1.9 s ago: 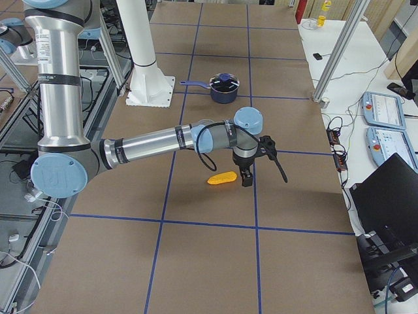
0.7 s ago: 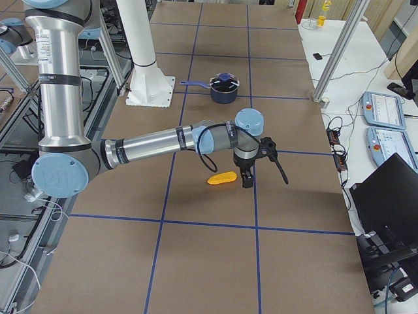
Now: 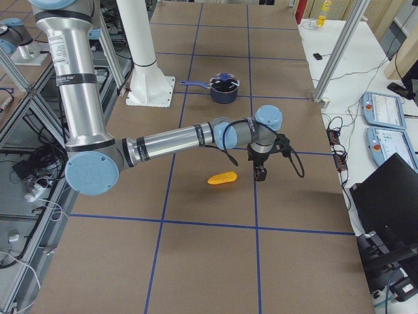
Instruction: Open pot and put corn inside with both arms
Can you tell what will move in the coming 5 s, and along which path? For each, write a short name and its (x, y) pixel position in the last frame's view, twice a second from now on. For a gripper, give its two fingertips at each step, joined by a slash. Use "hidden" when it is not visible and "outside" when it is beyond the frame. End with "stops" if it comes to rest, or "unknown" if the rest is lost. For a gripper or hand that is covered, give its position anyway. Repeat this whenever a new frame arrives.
robot's left gripper: outside (233, 9)/(235, 13) (218, 29)/(221, 35) (218, 44)/(222, 51) (222, 56)/(226, 65) (226, 65)/(230, 74) (229, 71)/(231, 80) (227, 72)/(228, 81) (222, 75)/(223, 84) stops
robot's right gripper: (250, 161)/(256, 180) (246, 154)/(250, 172) (236, 158)/(239, 175) (230, 161)/(233, 178) (225, 164)/(228, 180) (224, 167)/(227, 183) stops

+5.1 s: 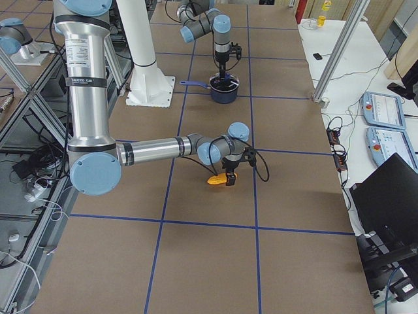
yellow corn cob: (222, 178) (222, 178) (224, 176) (232, 154) (241, 132) (243, 113) (237, 98) (232, 92) (227, 87) (223, 83) (222, 83)
glass lid with blue knob: (224, 80) (223, 78) (225, 74) (227, 65) (229, 57) (230, 49) (232, 42) stops
robot's left gripper: (222, 76)/(222, 82) (221, 72)/(221, 78) (223, 69)/(223, 75) (226, 58)/(225, 64) (227, 49)/(225, 54) (230, 44)/(227, 48) (231, 35)/(228, 40) stops
robot's right gripper: (224, 169)/(228, 184) (224, 172)/(227, 186) (225, 175)/(226, 182) (230, 165)/(231, 173) (245, 135)/(245, 143) (248, 110)/(247, 117) (242, 96)/(241, 103) (233, 88)/(232, 93) (227, 82)/(225, 87) stops

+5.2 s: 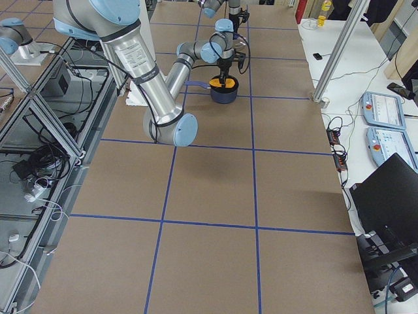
yellow corn cob: (222, 83) (222, 81) (222, 79) (222, 84) (223, 89) (223, 92) hidden hidden (223, 92) stops
robot's left gripper: (234, 36)/(231, 40) (235, 36)/(232, 40) (236, 32)/(231, 38) (234, 30)/(230, 35) (234, 29)/(230, 34) (235, 29)/(230, 34) (239, 21)/(235, 26) (245, 8)/(240, 13) (246, 1)/(240, 5) stops
robot's right gripper: (225, 82)/(224, 87) (223, 79)/(222, 85) (225, 78)/(223, 82) (229, 81)/(227, 86) (229, 81)/(228, 86) (233, 73)/(230, 84) (251, 82)/(251, 95) (258, 118)/(264, 133) (257, 155)/(265, 174) (256, 172)/(266, 192) (255, 175)/(264, 196)

